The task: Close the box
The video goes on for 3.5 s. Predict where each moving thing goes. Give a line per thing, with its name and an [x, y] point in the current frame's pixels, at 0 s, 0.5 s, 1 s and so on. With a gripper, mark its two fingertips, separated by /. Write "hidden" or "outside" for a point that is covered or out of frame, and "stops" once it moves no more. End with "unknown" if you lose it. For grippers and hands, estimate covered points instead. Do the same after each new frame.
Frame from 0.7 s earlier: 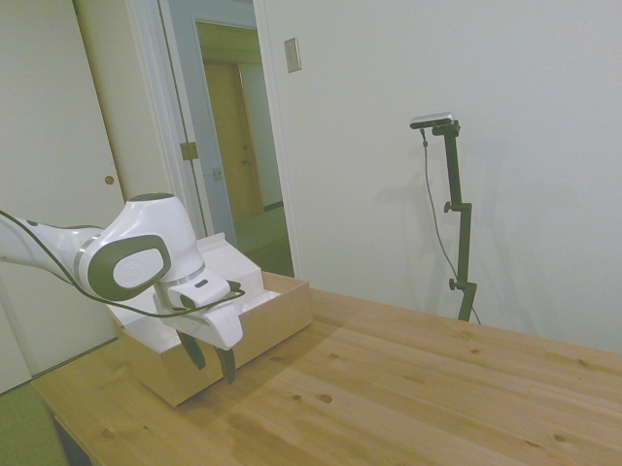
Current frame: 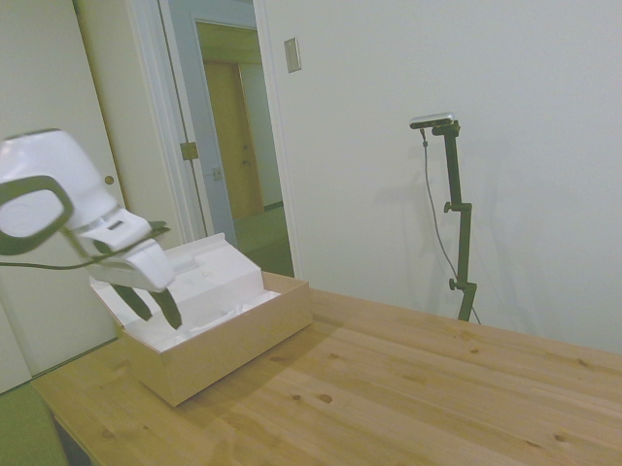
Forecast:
white-lined cardboard box lid: [176, 277] [176, 277] [176, 277] [176, 277] [176, 278] [176, 276] [184, 278] [215, 292]
gripper: [180, 322]/[152, 315] [175, 269]/[145, 273] [131, 224]/[101, 234] [133, 225]/[109, 239] [155, 246]/[133, 259] [147, 245]/[123, 258] [163, 255]/[140, 271] [234, 255]/[208, 269]

